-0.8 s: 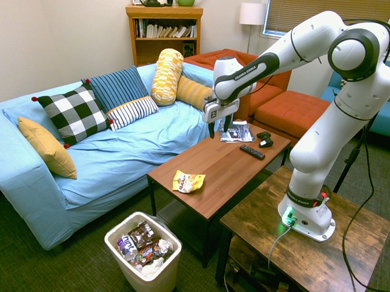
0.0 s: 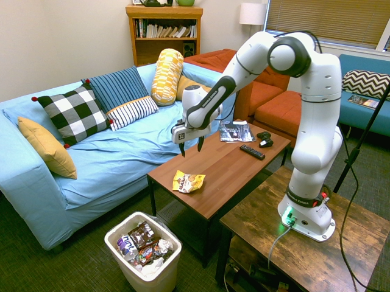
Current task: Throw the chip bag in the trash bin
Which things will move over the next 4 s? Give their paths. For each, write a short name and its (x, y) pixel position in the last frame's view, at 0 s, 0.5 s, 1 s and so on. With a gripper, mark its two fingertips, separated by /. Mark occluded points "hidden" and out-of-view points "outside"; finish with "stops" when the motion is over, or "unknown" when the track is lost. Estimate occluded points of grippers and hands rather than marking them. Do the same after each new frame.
yellow chip bag: (188, 182) (188, 182) (188, 182) (188, 181) (188, 180) (188, 173) (172, 186) (155, 203) (150, 217)
robot gripper: (184, 157)/(199, 151) (179, 171)/(193, 166) (175, 182)/(189, 177) (177, 181)/(189, 177) (181, 179)/(187, 176) (180, 172)/(183, 171) (164, 185)/(166, 184) (147, 203)/(149, 201) (141, 217)/(143, 215)

